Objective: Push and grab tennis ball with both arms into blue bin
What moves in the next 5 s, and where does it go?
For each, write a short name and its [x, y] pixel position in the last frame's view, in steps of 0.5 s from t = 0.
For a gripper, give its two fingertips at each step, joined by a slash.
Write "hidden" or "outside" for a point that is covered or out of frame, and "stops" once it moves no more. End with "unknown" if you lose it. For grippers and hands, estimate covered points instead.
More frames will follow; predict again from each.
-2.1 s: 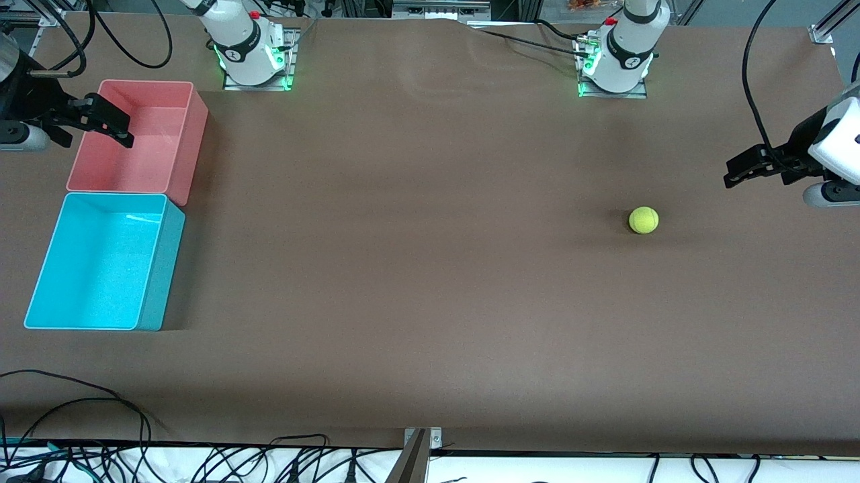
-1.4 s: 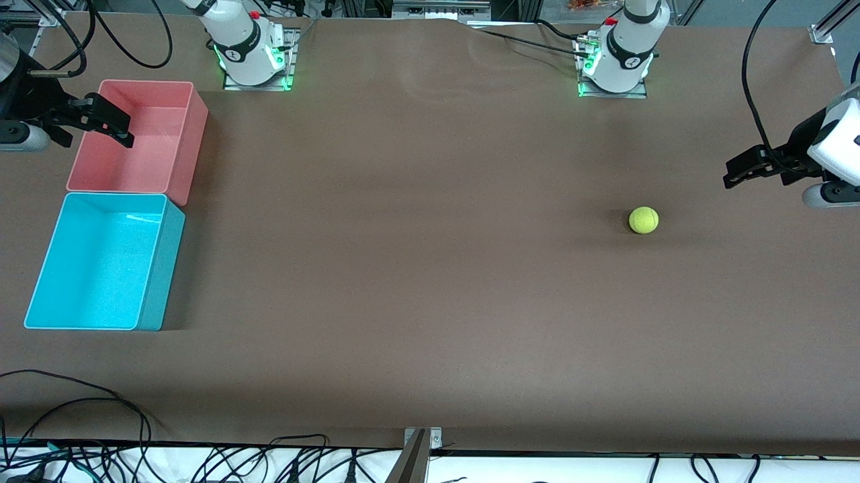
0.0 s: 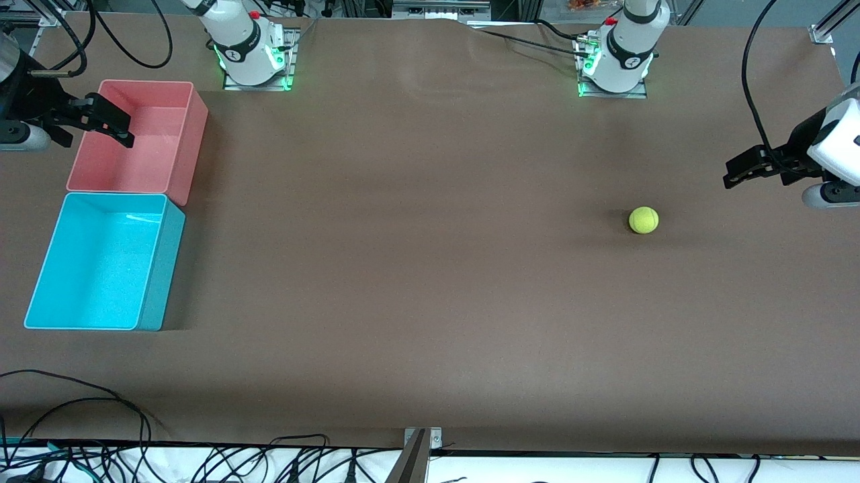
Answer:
robot's left gripper: [728, 183]/[781, 180] [728, 183]/[781, 180] [728, 183]/[781, 180] [728, 183]/[781, 180] [728, 183]/[781, 180] [727, 183]/[780, 180] [725, 186]/[777, 183] [732, 191]/[758, 186] [753, 193]/[754, 192] [750, 210]/[750, 209] [720, 216]/[720, 215]

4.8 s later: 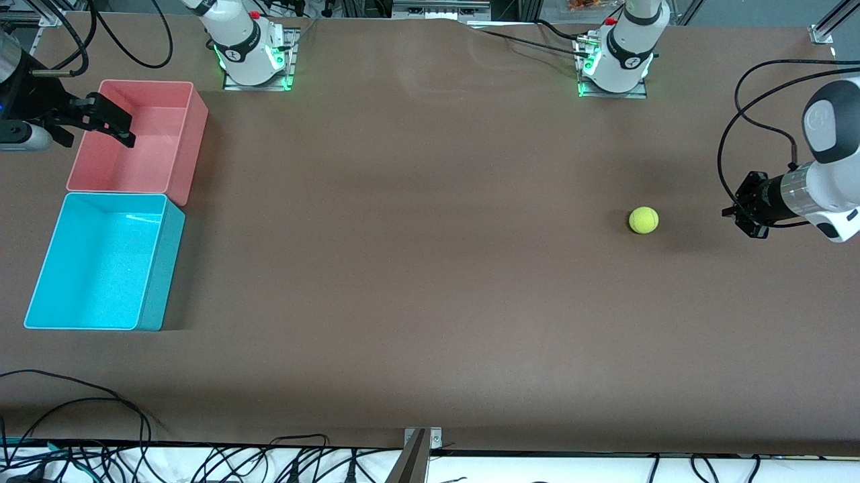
yellow tennis ball: [644, 220] [644, 220] [644, 220] [644, 220] [644, 220] [623, 220] [536, 220] [444, 222] [392, 230] [349, 240] [306, 249]
robot's left gripper: [725, 214]/[725, 214] [697, 217]/[697, 217] [676, 220]/[676, 220] [676, 220]/[676, 220] [711, 212]/[711, 212] [656, 221]/[656, 221] [634, 218]/[634, 217] [657, 225]/[657, 224] [702, 237]/[702, 237] [746, 234]/[746, 234] [778, 218]/[779, 217]
robot's right gripper: [73, 142]/[130, 142] [73, 142]/[130, 142] [74, 141]/[131, 141] [77, 137]/[133, 137] [79, 139]/[135, 140] [121, 181]/[170, 180] [166, 201]/[210, 197] [215, 205]/[255, 198] [253, 203]/[288, 195] [269, 219]/[302, 210] [274, 228]/[307, 218]

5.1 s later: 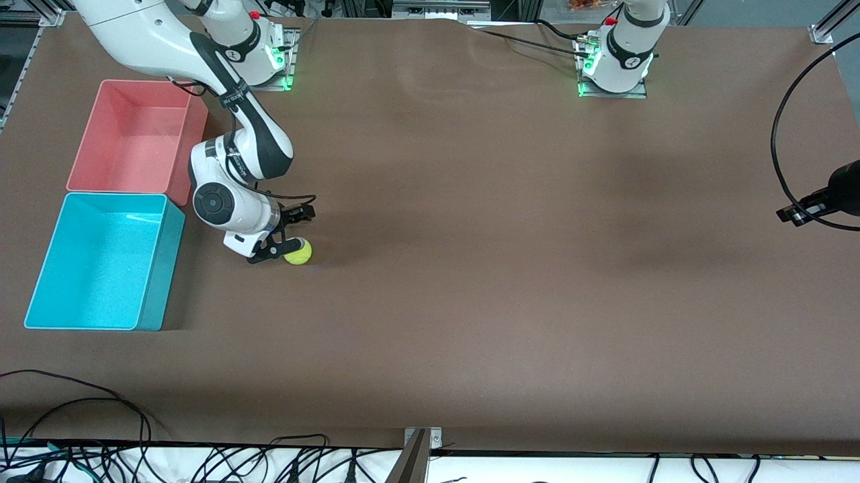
yellow tennis ball: [297, 251] [299, 259] [300, 260] [300, 259] [270, 255] [222, 248] [173, 241] [143, 232] [125, 221] [137, 219] [144, 219]
robot's left gripper: [781, 215]/[782, 214] [773, 204]/[799, 199] [763, 205]/[816, 198] [765, 214]/[819, 207] [761, 211]/[816, 206] [761, 211]/[816, 205] [762, 209]/[818, 203] [759, 192]/[816, 185] [739, 167]/[794, 160] [738, 172]/[792, 166] [719, 174]/[770, 170]
robot's right gripper: [274, 228]/[307, 218] [278, 243]/[312, 231] [282, 261]/[315, 247] [290, 266]/[312, 255] [281, 267]/[304, 257] [245, 257]/[273, 247] [173, 243]/[205, 235] [99, 230]/[131, 226] [112, 224]/[139, 220] [124, 221]/[149, 217] [130, 221]/[157, 217]

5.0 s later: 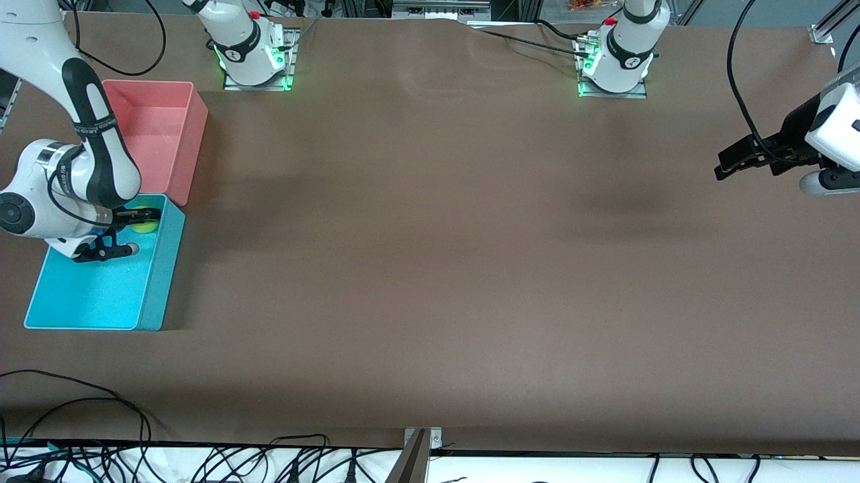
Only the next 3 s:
robot's right gripper: [130, 221]/[157, 217] [110, 226]/[147, 222] [71, 226]/[116, 218] [66, 220]/[118, 212] [62, 177]/[118, 171] [68, 154]/[124, 154] [69, 162]/[123, 162]

